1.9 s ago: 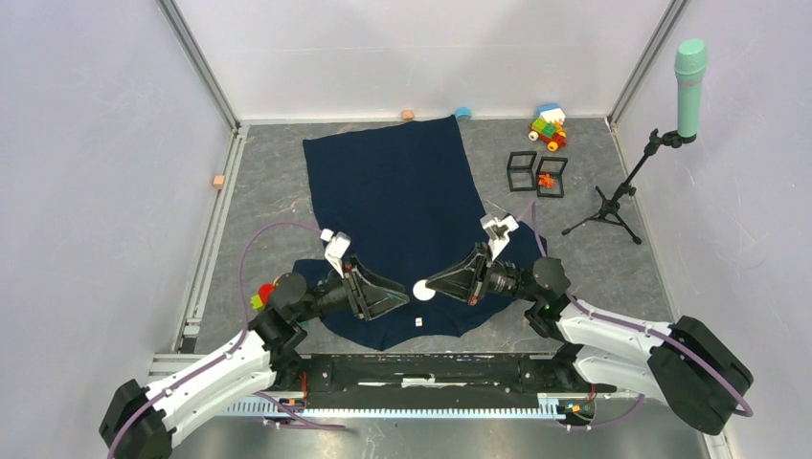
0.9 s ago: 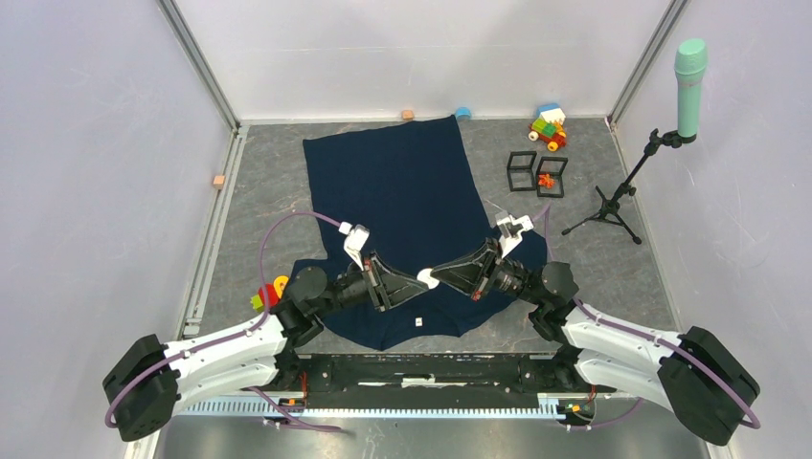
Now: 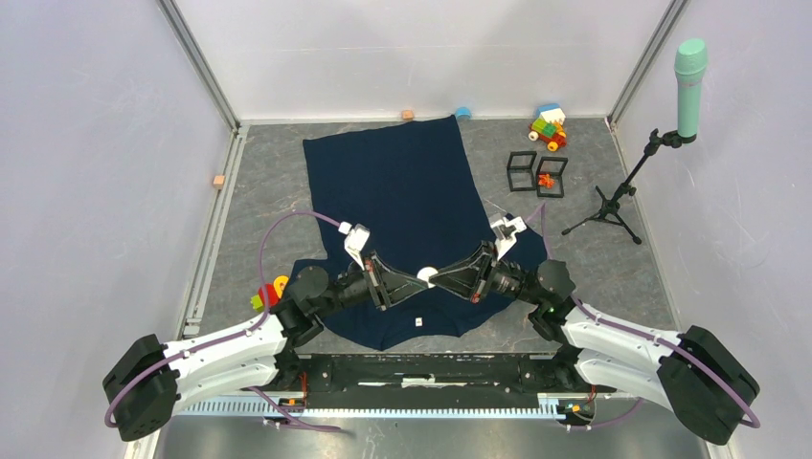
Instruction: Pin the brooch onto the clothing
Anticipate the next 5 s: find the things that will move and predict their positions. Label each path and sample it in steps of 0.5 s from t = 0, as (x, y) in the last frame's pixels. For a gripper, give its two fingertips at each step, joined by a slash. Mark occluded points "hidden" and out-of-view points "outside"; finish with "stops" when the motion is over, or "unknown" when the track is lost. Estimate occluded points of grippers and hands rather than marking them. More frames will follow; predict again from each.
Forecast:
round white brooch: (428, 276) (424, 281) (423, 282) (419, 284) (419, 284) (417, 283) (417, 283) (427, 284) (438, 285) stops
robot's left gripper: (427, 283)/(427, 283) (424, 287)/(424, 287) (422, 288)/(422, 288) (417, 290)/(417, 290) (419, 290)/(419, 290) (415, 288)/(415, 288) (415, 289)/(415, 289) (425, 290)/(425, 290) (437, 291)/(437, 291) stops
robot's right gripper: (429, 277)/(429, 276) (425, 280)/(425, 280) (427, 282)/(431, 277) (455, 267)/(472, 257) (454, 286)/(467, 278) (452, 278)/(464, 272) (455, 275)/(456, 275) (456, 277)/(456, 277) (453, 280)/(453, 280) stops

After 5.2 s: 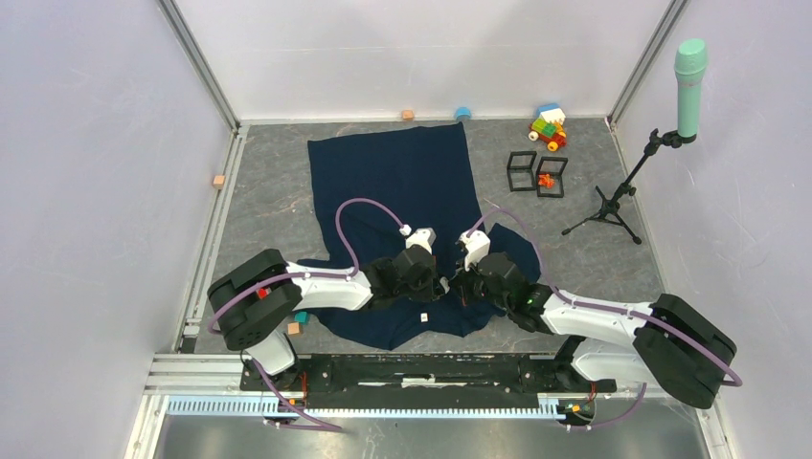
robot's right gripper: (448, 283)/(448, 283) (447, 289)/(447, 289) (448, 291)/(448, 291) (450, 291)/(450, 291) (451, 289)/(451, 289) (448, 290)/(448, 290) (448, 292)/(448, 292) (449, 296)/(449, 296) (447, 295)/(447, 295) (447, 298)/(449, 296) (446, 304)/(461, 283)

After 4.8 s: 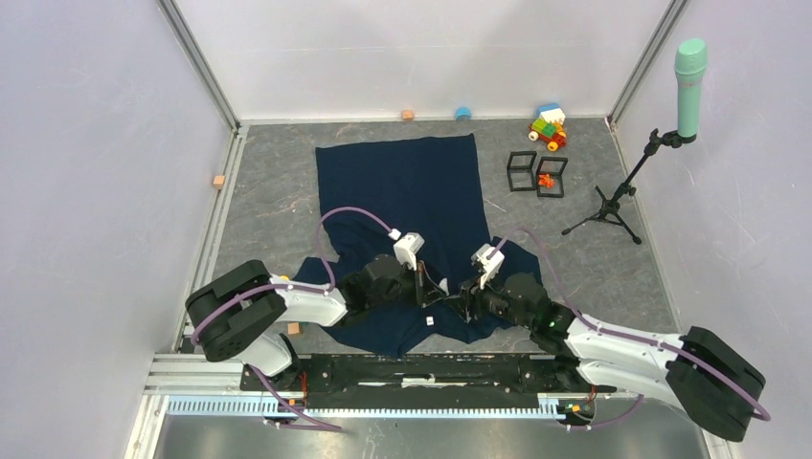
round white brooch: (443, 287) (441, 298) (440, 303) stops
robot's left gripper: (445, 293)/(445, 293) (440, 304)/(440, 304) (442, 309)/(442, 309) (441, 311)/(441, 311) (441, 312)/(441, 312) (439, 311)/(439, 311) (438, 309)/(438, 309) (438, 303)/(438, 303) (430, 296)/(441, 309) (399, 259)/(424, 266) (330, 219)/(363, 217)
robot's right gripper: (444, 299)/(457, 286) (449, 303)/(461, 280) (448, 312)/(453, 292) (447, 311)/(450, 297) (444, 308)/(446, 299) (442, 304)/(443, 300) (441, 301)/(442, 298) (442, 296)/(443, 293) (445, 290)/(457, 275) (471, 256)/(500, 242) (512, 210)/(546, 206)

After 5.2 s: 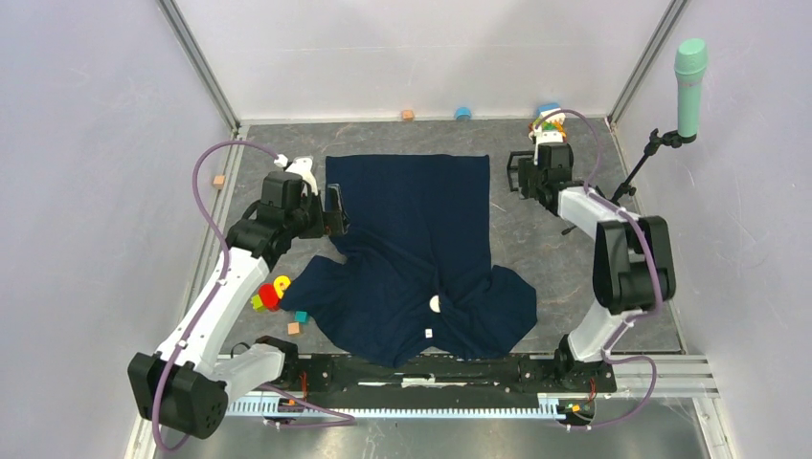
orange leaf-shaped brooch: hidden hidden hidden hidden hidden hidden (447, 259) (432, 288) (428, 292) (420, 287) hidden
robot's left gripper: (312, 222)/(347, 220) (308, 222)/(344, 220) (308, 223)/(343, 221) (307, 224)/(343, 222) (308, 226)/(343, 224) (334, 229)/(363, 230) (391, 272)/(410, 268) (421, 284)/(429, 282) (429, 285)/(429, 285) (415, 280)/(415, 280) (414, 278)/(414, 278)
robot's right gripper: (528, 188)/(555, 186) (538, 184)/(558, 184) (539, 178)/(557, 179) (541, 179)/(556, 180) (544, 180)/(558, 181) (495, 203)/(509, 199) (440, 271)/(449, 259) (423, 296)/(430, 281) (424, 299)/(432, 283) (427, 303)/(440, 279) (417, 298)/(428, 282)

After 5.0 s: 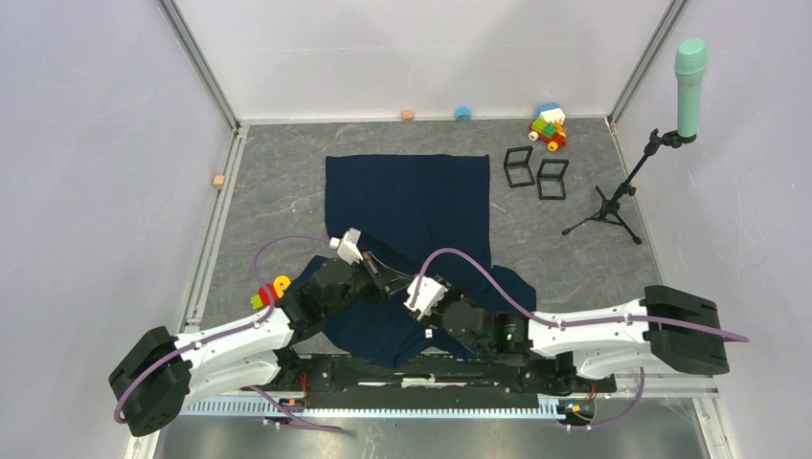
orange leaf-shaped brooch: hidden (416, 282) hidden (430, 272) (424, 304) (425, 314) (427, 317) (430, 317) (432, 313) (433, 314) (434, 320)
robot's left gripper: (414, 278)/(414, 278) (412, 279)/(412, 279) (399, 281)/(409, 271) (398, 283)/(415, 287) (413, 310)/(422, 318) (421, 317)/(426, 322) (424, 321)/(428, 325) (429, 330)/(429, 331) (429, 318)/(429, 319) (434, 326)/(434, 326) (435, 327)/(435, 328)
robot's right gripper: (417, 298)/(429, 282) (416, 288)/(419, 285) (431, 277)/(431, 277) (435, 278)/(435, 278) (430, 311)/(430, 311) (430, 316)/(430, 316) (432, 320)/(432, 320) (437, 327)/(437, 327) (443, 318)/(443, 300) (439, 318)/(437, 306) (438, 322)/(436, 314)

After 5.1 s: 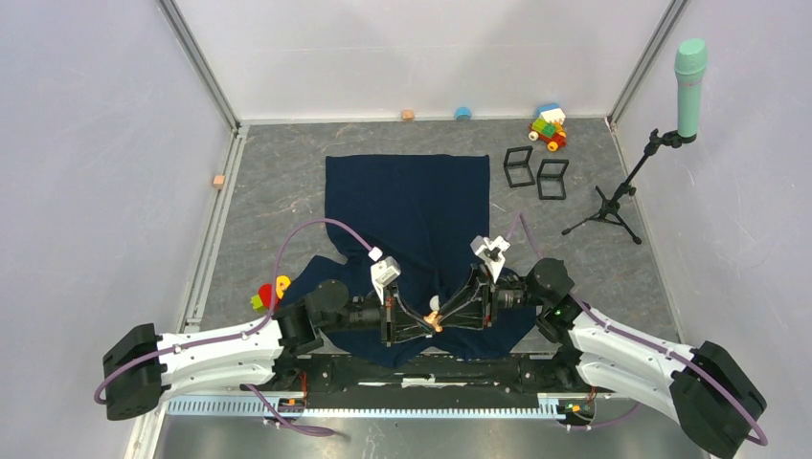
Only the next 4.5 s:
orange leaf-shaped brooch: (434, 321) (433, 318) (430, 311) (418, 295) (405, 287) (412, 283) stops
robot's left gripper: (435, 327)/(435, 328) (433, 332)/(434, 332) (430, 318)/(430, 318) (414, 296)/(415, 296) (404, 295)/(405, 295) (412, 289)/(413, 289) stops
robot's right gripper: (438, 322)/(436, 315) (435, 324)/(435, 323) (437, 325)/(436, 312) (442, 290)/(454, 276) (439, 289)/(452, 282) (432, 284)/(442, 278) (433, 274)/(433, 274) (426, 274)/(426, 274) (424, 283)/(424, 283) (425, 298)/(425, 298)

